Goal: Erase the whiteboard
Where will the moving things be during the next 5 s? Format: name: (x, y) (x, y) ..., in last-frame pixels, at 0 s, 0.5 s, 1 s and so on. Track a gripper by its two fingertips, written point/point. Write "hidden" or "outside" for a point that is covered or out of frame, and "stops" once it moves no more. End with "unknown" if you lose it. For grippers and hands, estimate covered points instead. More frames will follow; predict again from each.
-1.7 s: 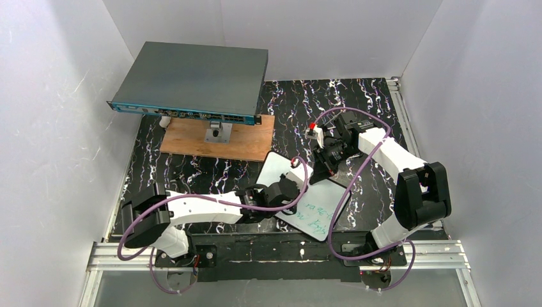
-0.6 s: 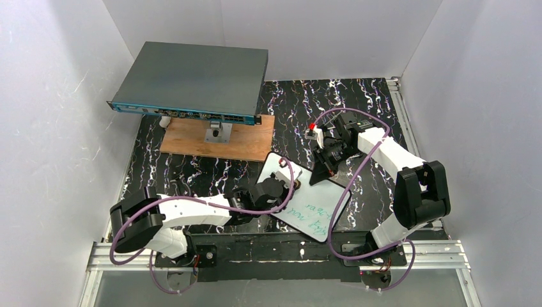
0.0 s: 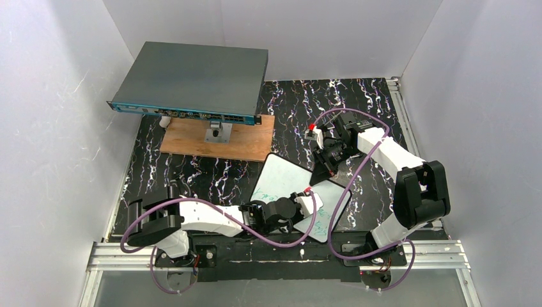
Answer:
small whiteboard with green writing: (300, 198) (300, 197) (300, 198) (300, 198) (300, 198) (300, 197) (298, 195) (299, 195) (298, 191) (297, 187) (298, 185)
left gripper: (307, 204)/(310, 214) (303, 192)/(307, 200) (306, 200)/(309, 209) (308, 202)/(311, 211) (309, 205)/(312, 214) (307, 204)/(311, 213) (298, 197)/(304, 205) (303, 203)/(308, 211) (305, 197)/(310, 205) (301, 189)/(306, 197) (302, 199)/(307, 207)
right gripper: (310, 186)/(314, 182) (310, 185)/(314, 182) (311, 185)/(315, 182) (311, 185)/(315, 182) (311, 186)/(315, 182) (310, 185)/(314, 182) (309, 184)/(313, 180) (308, 182)/(313, 179) (307, 179)/(312, 175) (307, 176)/(311, 172) (307, 174)/(312, 171)

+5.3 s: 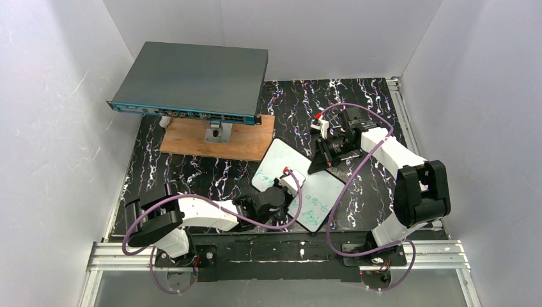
left gripper: (290, 185)/(297, 193) (305, 195)/(311, 203) (311, 196)/(316, 204) (304, 188)/(310, 196) (308, 195)/(314, 203) (311, 200)/(316, 209) (306, 197)/(311, 206) (307, 196)/(312, 205) (315, 196)/(321, 204) (313, 189)/(319, 197) (327, 198)/(333, 206)

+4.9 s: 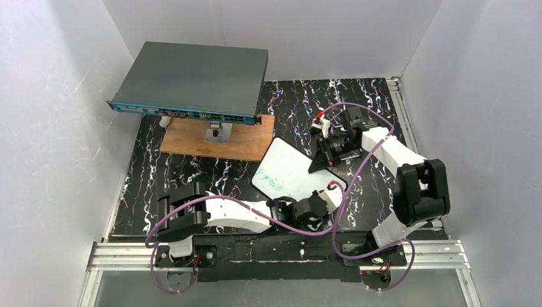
small yellow and black eraser: hidden hidden hidden hidden hidden hidden (339, 206) hidden (313, 201) (297, 188) (290, 183)
left gripper: (329, 199)/(334, 208) (323, 191)/(329, 198) (325, 191)/(331, 199) (324, 190)/(331, 198) (323, 188)/(330, 196) (330, 194)/(335, 203) (333, 200)/(337, 210) (324, 203)/(328, 212) (309, 196)/(313, 206) (293, 183)/(298, 192) (273, 178)/(278, 186)

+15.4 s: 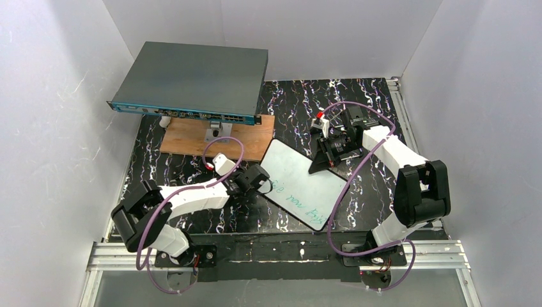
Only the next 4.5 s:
left gripper: (265, 176)/(268, 187) (264, 170)/(266, 181) (263, 167)/(266, 178) (260, 171)/(263, 181) (256, 178)/(259, 188) (268, 173)/(273, 182) (275, 173)/(281, 182) (281, 173)/(287, 181) (275, 175)/(281, 183) (269, 175)/(275, 183)

